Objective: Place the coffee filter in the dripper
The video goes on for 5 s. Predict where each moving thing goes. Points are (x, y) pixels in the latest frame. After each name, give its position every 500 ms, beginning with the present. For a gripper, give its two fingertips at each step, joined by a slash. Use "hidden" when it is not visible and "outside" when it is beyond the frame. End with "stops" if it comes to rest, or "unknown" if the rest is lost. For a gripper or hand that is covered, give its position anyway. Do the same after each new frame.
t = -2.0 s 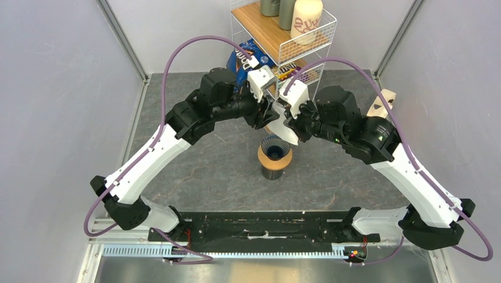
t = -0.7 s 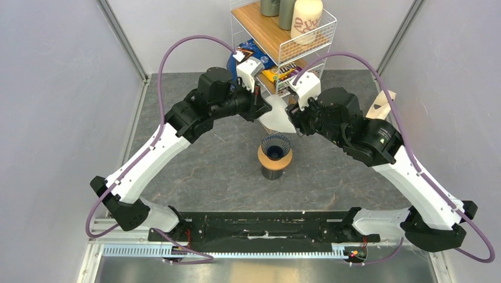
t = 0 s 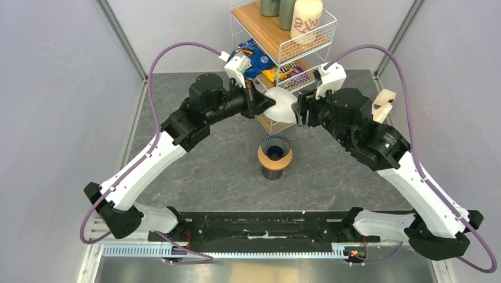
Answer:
robot's right gripper: (294, 104)/(312, 98) (291, 104)/(311, 100) (293, 105)/(314, 101) (295, 105)/(299, 104) (296, 102)/(296, 102) (294, 102)/(294, 102) (290, 103)/(290, 103) (287, 102)/(290, 102) stops

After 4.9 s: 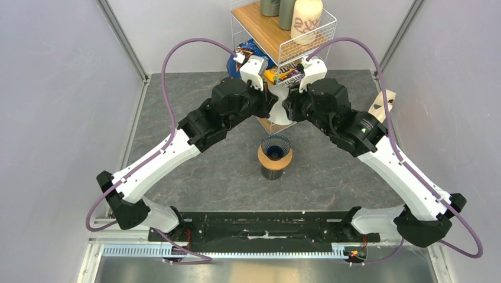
white paper coffee filter: (279, 106) (281, 106) (282, 104) (283, 105) (286, 107) (287, 108) (286, 110) (287, 111) (290, 113) (295, 132) (291, 162)
robot's left gripper: (278, 97)/(278, 97) (280, 98)/(280, 98) (282, 99)/(282, 99) (285, 100)/(285, 100) (277, 98)/(284, 100) (275, 100)/(283, 103) (280, 105)/(285, 107) (283, 107)/(283, 107) (278, 106)/(286, 109) (254, 112)/(259, 132) (265, 152)/(261, 175)
robot's right gripper: (284, 102)/(290, 100) (287, 100)/(287, 100) (283, 101)/(283, 101) (285, 102)/(285, 102) (289, 101)/(289, 101) (294, 103)/(294, 103) (290, 105)/(290, 105) (294, 106)/(294, 106) (292, 107)/(292, 107) (299, 115)/(299, 115) (282, 152)/(282, 152)

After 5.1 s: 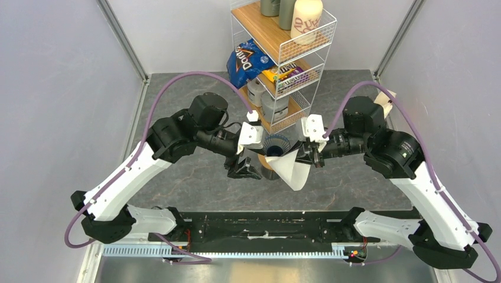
white paper coffee filter: (290, 169) (290, 172) (289, 165) (289, 165) (287, 157) (290, 169) (290, 174) (290, 173) (291, 160) (286, 147) (277, 141)
robot's left gripper: (266, 154)/(262, 176) (270, 154)/(267, 173) (270, 166)/(270, 167) (270, 160)/(270, 160) (273, 148)/(273, 160) (272, 159)/(269, 185) (278, 170)/(274, 188) (278, 174)/(276, 184) (234, 132)/(242, 147) (224, 135)/(234, 145) (224, 134)/(234, 144)
robot's right gripper: (280, 157)/(280, 157) (279, 162)/(279, 162) (277, 161)/(277, 161) (279, 159)/(281, 147) (284, 150)/(284, 150) (286, 160)/(286, 160) (284, 164)/(284, 164) (284, 164)/(284, 164) (292, 158)/(292, 158) (280, 141)/(280, 141) (279, 141)/(279, 141)

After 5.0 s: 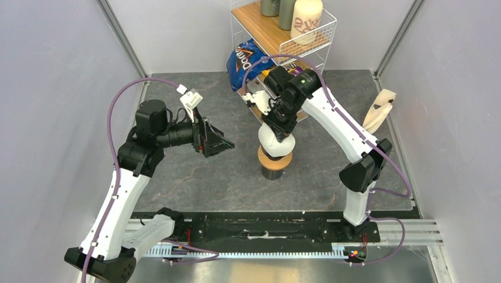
robot's left gripper: (224, 134)/(234, 144) (226, 130)/(236, 139) (227, 129)/(235, 136) (254, 141)/(256, 143) (259, 141)/(260, 141) (264, 136)/(265, 136) (265, 139)/(266, 139) (266, 142)/(267, 142) (266, 135)/(268, 135) (226, 108)/(236, 111) (182, 129)/(200, 125)
robot's right gripper: (279, 141)/(279, 141) (280, 141)/(286, 131) (293, 147)/(297, 140) (299, 134)/(302, 133) (293, 137)/(295, 137) (290, 138)/(292, 138) (290, 140)/(292, 140) (290, 141)/(292, 141) (289, 131)/(291, 130) (297, 122)/(311, 112) (319, 137)/(339, 135)

